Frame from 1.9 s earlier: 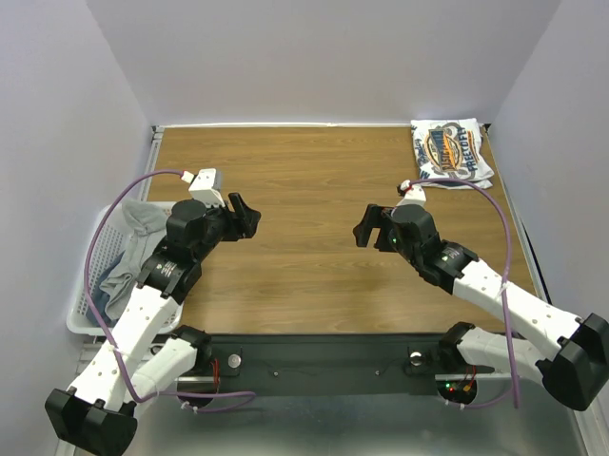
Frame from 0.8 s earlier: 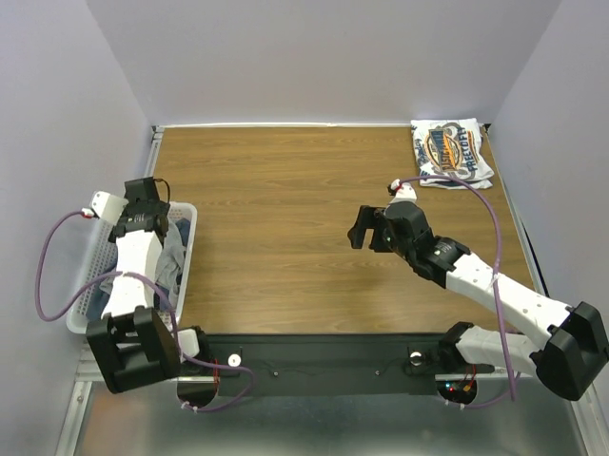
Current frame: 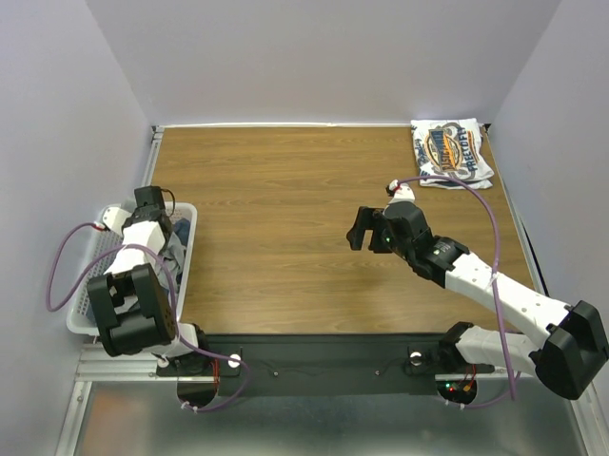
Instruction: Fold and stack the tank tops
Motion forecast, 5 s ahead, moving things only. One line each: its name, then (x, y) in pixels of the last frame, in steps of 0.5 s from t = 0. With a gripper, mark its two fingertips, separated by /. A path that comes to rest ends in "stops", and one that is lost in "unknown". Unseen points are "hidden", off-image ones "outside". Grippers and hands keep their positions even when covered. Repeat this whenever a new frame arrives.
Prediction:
grey tank top: (144, 256) (149, 239) (224, 160) (334, 229) (333, 229) (333, 228) (331, 225) (329, 189) (330, 153) (338, 169) (344, 213)
robot's left gripper: (155, 247)/(155, 247) (134, 195)/(134, 195) (222, 119)/(222, 119) (307, 210)/(329, 205) (283, 201)/(297, 194) (296, 225)/(309, 220) (299, 219)/(300, 219) (284, 163)/(285, 163) (261, 96)/(262, 96) (273, 166)/(278, 163) (286, 197)/(298, 191)
robot's right gripper: (348, 234)/(378, 235) (345, 225)/(375, 226) (350, 196)/(382, 200) (371, 194)/(403, 202) (344, 245)/(371, 248) (340, 248)/(365, 252) (357, 235)/(357, 235) (387, 163)/(387, 163) (403, 83)/(403, 83) (398, 138)/(398, 138) (382, 180)/(382, 180)

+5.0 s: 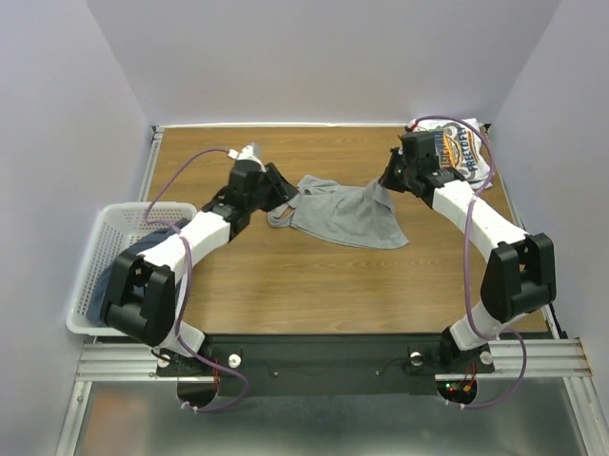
grey tank top: (344, 213) (349, 212) (349, 212) (349, 212) (359, 202) (366, 201) (368, 200) (369, 200) (369, 200) (373, 196) (335, 143)
robot's left gripper: (287, 197)/(298, 191) (307, 226)/(320, 221) (305, 226)/(318, 221) (303, 223)/(316, 219) (299, 228)/(312, 224) (303, 232)/(316, 228) (311, 226)/(324, 222) (313, 226)/(325, 223) (322, 225)/(329, 223) (314, 214)/(314, 214) (218, 69)/(218, 69)
robot's right gripper: (382, 180)/(382, 180) (403, 192)/(419, 198) (406, 236)/(421, 243) (405, 244)/(410, 246) (421, 175)/(421, 175) (437, 153)/(437, 153) (452, 148)/(452, 148) (454, 149)/(454, 149) (453, 149)/(453, 149) (458, 139)/(458, 139) (499, 66)/(499, 66)

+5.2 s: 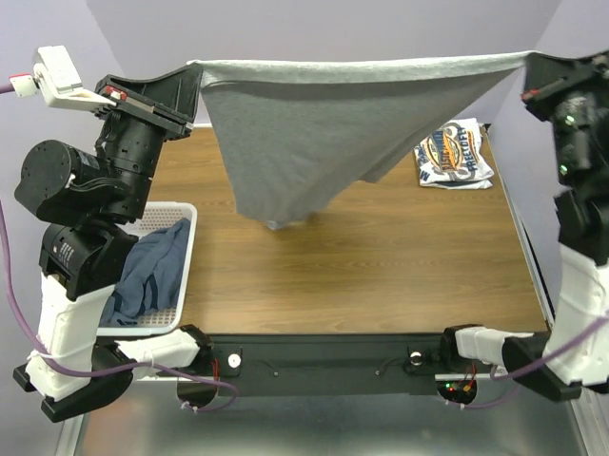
grey tank top: (322, 123) (323, 141) (320, 111) (317, 76) (314, 123) (314, 205) (320, 220) (333, 229) (338, 223) (343, 191) (341, 158)
robot's left gripper: (205, 65)/(205, 65) (203, 44)/(203, 44) outside outside (247, 167)/(247, 167) (260, 257)/(260, 257) (264, 286)/(264, 286) (276, 303)/(276, 303) (284, 312)/(284, 312) (258, 178)/(258, 178) (215, 112)/(215, 112)
robot's right gripper: (536, 51)/(536, 51) (533, 26)/(533, 26) (408, 30)/(408, 30) outside (411, 155)/(411, 155) (402, 255)/(402, 255) (421, 264)/(421, 264) (442, 268)/(442, 268) (443, 264)/(443, 264) (482, 131)/(482, 131) (522, 47)/(522, 47)

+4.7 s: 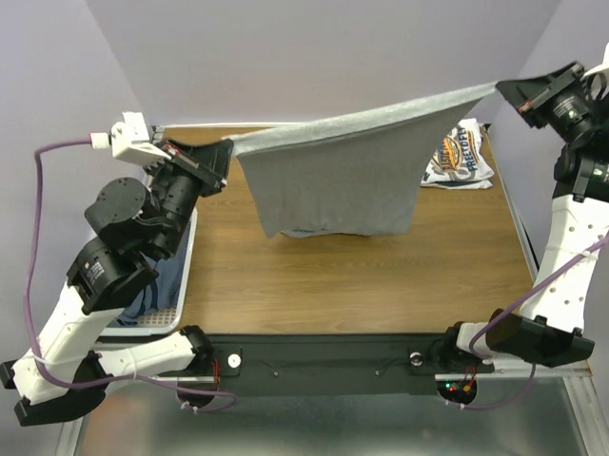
grey tank top: (344, 169) (338, 149) (332, 131) (341, 122) (347, 98) (320, 92) (311, 111) (322, 161) (333, 162) (335, 58) (328, 131)
robot's left gripper: (235, 141)/(235, 141) (186, 83)/(186, 83) (142, 55)/(142, 55) outside outside outside (203, 43)/(203, 43) (142, 68)/(142, 68) (227, 3)/(227, 3) outside (237, 106)/(237, 106)
robot's right gripper: (499, 83)/(499, 83) (546, 18)/(546, 18) outside outside outside (455, 2)/(455, 2) (478, 44)/(478, 44) (512, 37)/(512, 37) (454, 12)/(454, 12) outside (435, 100)/(435, 100)

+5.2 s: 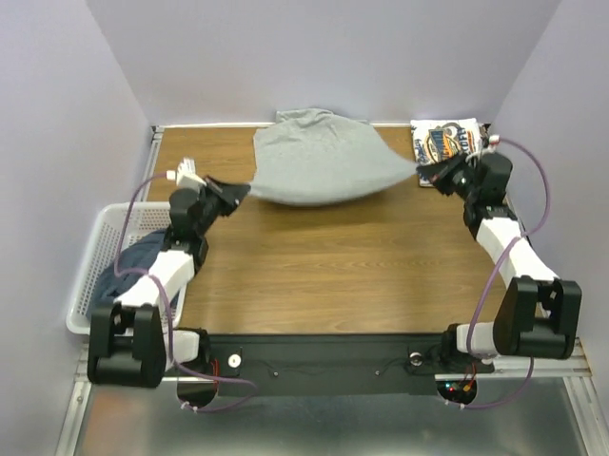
grey tank top: (324, 161) (323, 205) (324, 212) (326, 214) stops
robot's left gripper: (248, 185)/(248, 185) (260, 246)/(260, 246) (258, 269)/(258, 269) (259, 282)/(259, 282) (259, 299)/(268, 291) (252, 282)/(270, 270) (247, 229)/(268, 218) (244, 202)/(265, 191) (247, 198)/(268, 187) (237, 192)/(258, 180) (236, 181)/(256, 170)
robot's right gripper: (416, 168)/(416, 168) (411, 249)/(411, 249) (415, 272)/(415, 272) (418, 277)/(418, 277) (415, 267)/(426, 279) (408, 246)/(431, 267) (307, 240)/(337, 241) (292, 235)/(318, 233) (291, 235)/(317, 233) (289, 240)/(315, 238) (280, 241)/(307, 237)

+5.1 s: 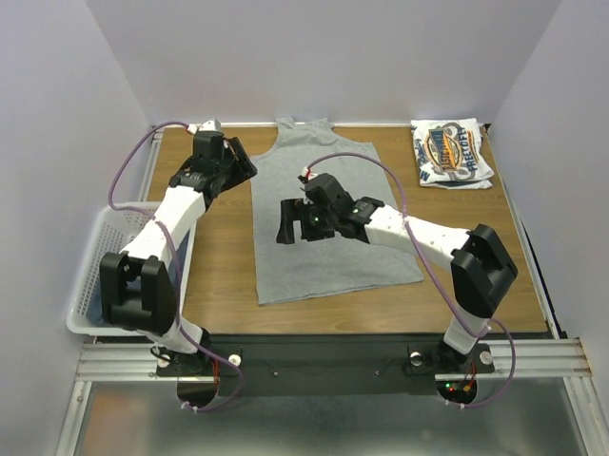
robot's left gripper: (236, 179)/(256, 169) (240, 161)/(256, 154) (237, 157)/(252, 151) (238, 156)/(252, 149) (237, 155)/(251, 149) (236, 154)/(251, 148) (235, 158)/(248, 151) (240, 168)/(252, 162) (244, 173)/(252, 169) (248, 171)/(248, 171) (246, 171)/(246, 171)
robot's right gripper: (277, 242)/(304, 238) (248, 262)/(275, 254) (248, 289)/(261, 284) (255, 295)/(265, 291) (256, 300)/(264, 296) (262, 299)/(264, 298) (276, 306)/(277, 305) stops

